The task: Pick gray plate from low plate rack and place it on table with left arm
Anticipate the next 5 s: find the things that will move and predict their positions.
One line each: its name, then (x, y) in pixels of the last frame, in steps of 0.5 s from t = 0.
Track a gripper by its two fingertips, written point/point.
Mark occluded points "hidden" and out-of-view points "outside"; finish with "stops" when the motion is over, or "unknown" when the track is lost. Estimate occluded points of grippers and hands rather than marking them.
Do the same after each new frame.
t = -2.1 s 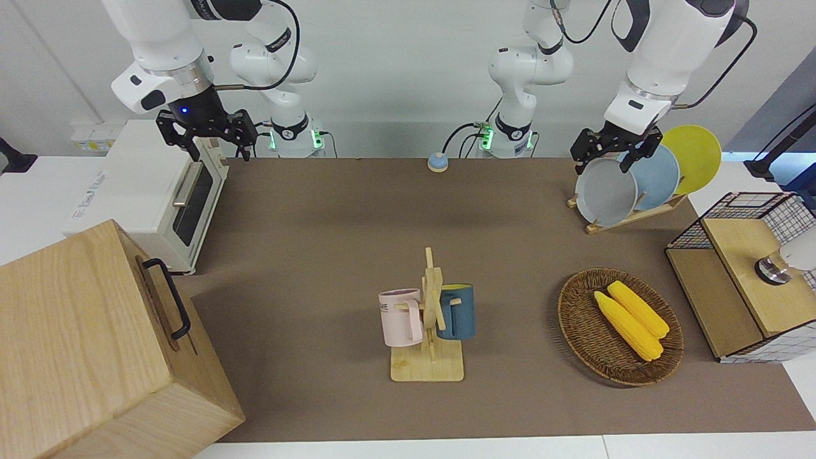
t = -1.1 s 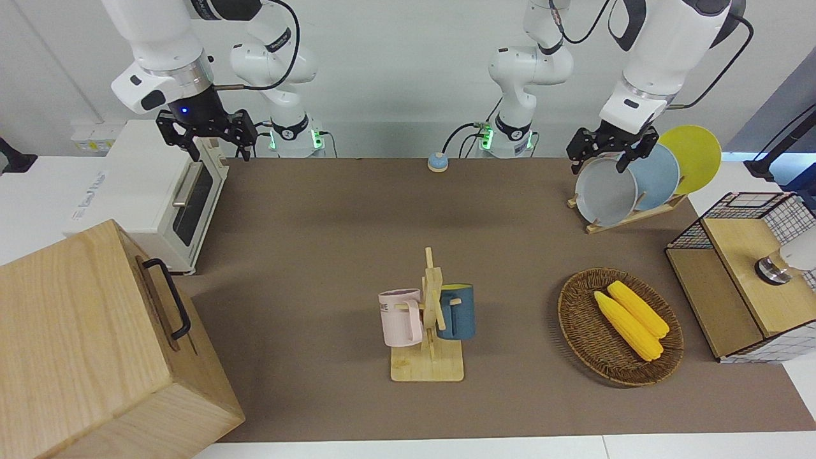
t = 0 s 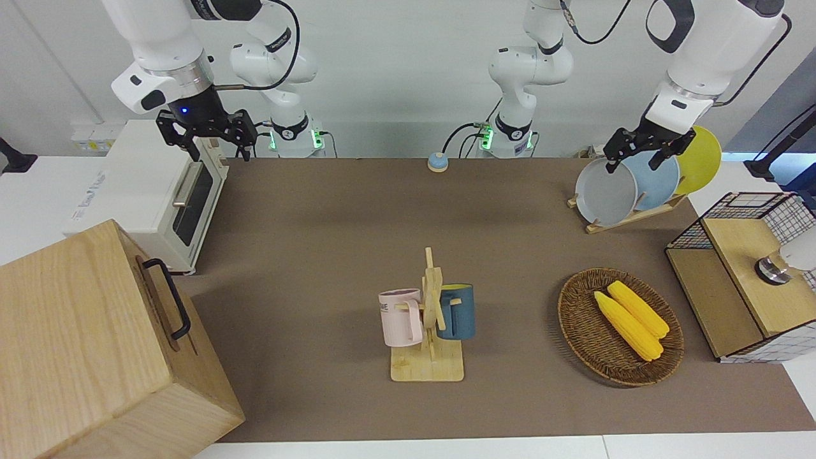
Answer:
robot's left gripper: (614, 170)/(654, 167) (636, 162)/(674, 159) (635, 158)/(672, 154) (628, 159)/(665, 155) (624, 162)/(660, 158) (617, 165)/(652, 161) (610, 173)/(644, 170) (606, 181)/(638, 177) (609, 182)/(634, 180) (617, 183)/(621, 182) (618, 182)/(621, 182)

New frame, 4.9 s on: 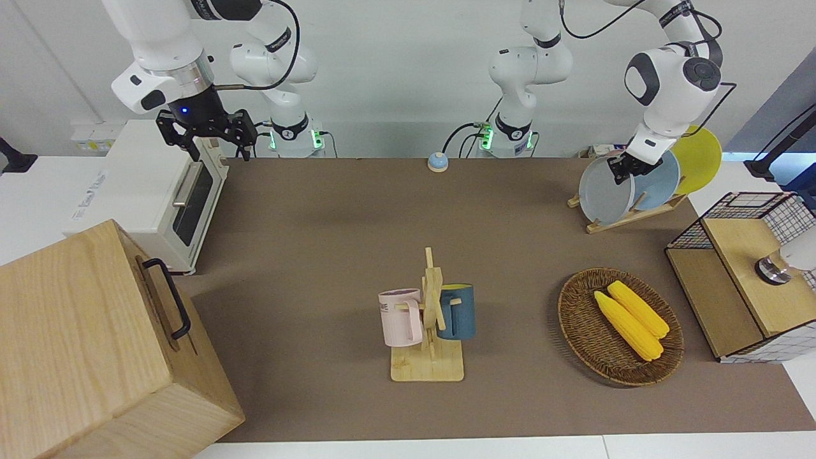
gray plate: (607, 189) (614, 179) (623, 151) (598, 147) (576, 155) (554, 163) (533, 176) (512, 189) (498, 198) (496, 200) (493, 204)
robot's left gripper: (618, 182)/(620, 182) (625, 173)/(628, 173) (638, 146)/(641, 145) (617, 138)/(620, 138) (591, 142)/(593, 143) (560, 163)/(562, 163) (537, 184)/(539, 184) (521, 190)/(522, 190) (513, 193)/(514, 194) (510, 197)/(512, 198) (504, 193)/(520, 201)

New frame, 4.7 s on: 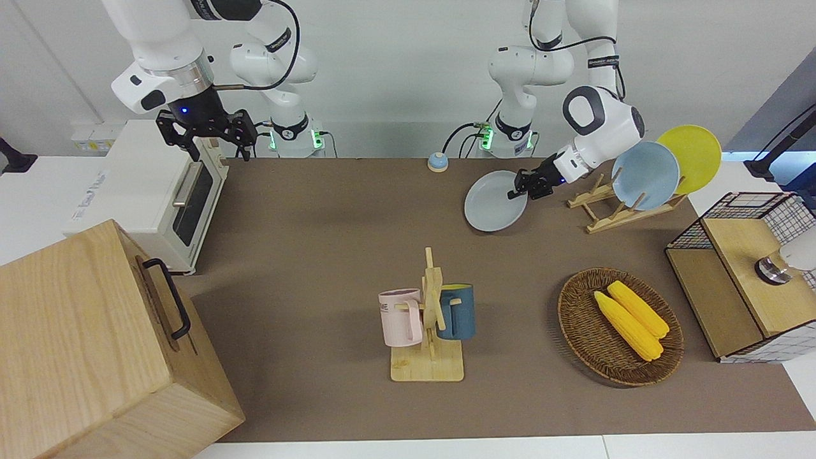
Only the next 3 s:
robot's left gripper: (507, 196)/(514, 200) (504, 191)/(524, 201) (516, 194)/(540, 203) (543, 174)/(573, 182) (574, 151)/(609, 156) (586, 143)/(624, 146) (591, 153)/(631, 156)

